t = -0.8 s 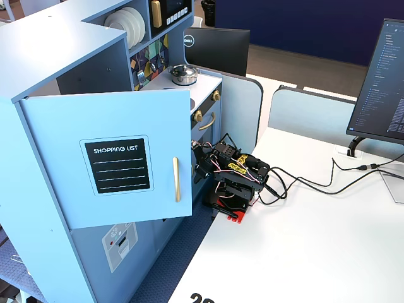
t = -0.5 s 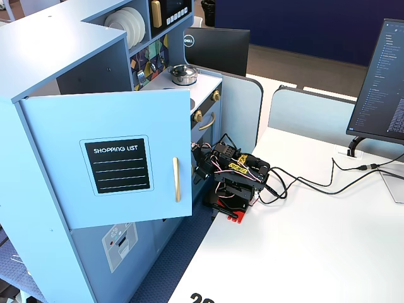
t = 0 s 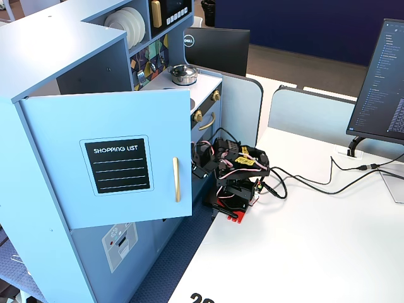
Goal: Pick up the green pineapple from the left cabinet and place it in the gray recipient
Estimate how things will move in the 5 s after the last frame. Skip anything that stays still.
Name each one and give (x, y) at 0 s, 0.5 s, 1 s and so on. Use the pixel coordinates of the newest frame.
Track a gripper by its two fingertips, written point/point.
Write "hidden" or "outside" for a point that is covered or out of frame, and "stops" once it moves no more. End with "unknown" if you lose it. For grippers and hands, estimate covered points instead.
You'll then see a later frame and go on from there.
black robot gripper: (175, 168)/(175, 180) (160, 151)/(165, 170) (151, 155)/(157, 173) (142, 154)/(148, 172) (134, 156)/(138, 170) (131, 157)/(134, 167) (152, 150)/(154, 160) (166, 134)/(167, 144) (161, 108)/(157, 116) (155, 93)/(147, 102) (153, 94)/(143, 106)

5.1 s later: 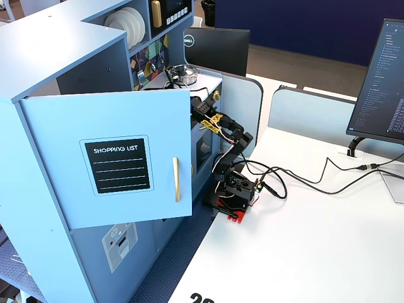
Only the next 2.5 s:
black robot gripper: (152, 95)/(143, 107) (168, 125)/(162, 135) (180, 157)/(176, 162) (184, 177)/(182, 179) stops

